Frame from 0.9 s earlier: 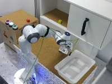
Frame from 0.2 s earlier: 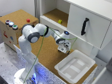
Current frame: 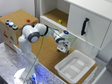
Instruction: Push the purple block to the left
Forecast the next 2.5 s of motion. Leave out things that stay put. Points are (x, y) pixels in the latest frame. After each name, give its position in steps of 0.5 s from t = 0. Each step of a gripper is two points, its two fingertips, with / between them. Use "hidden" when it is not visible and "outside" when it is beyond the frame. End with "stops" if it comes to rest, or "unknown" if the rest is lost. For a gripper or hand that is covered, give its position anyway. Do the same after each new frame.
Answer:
dark purple block: (59, 50) (57, 49) (55, 49) (54, 48) (53, 48) (52, 48)
gripper: (62, 49)/(62, 49) (60, 47)/(60, 47) (58, 47)/(58, 47) (57, 47)/(57, 47) (55, 47)/(55, 47) (54, 46)/(54, 46)

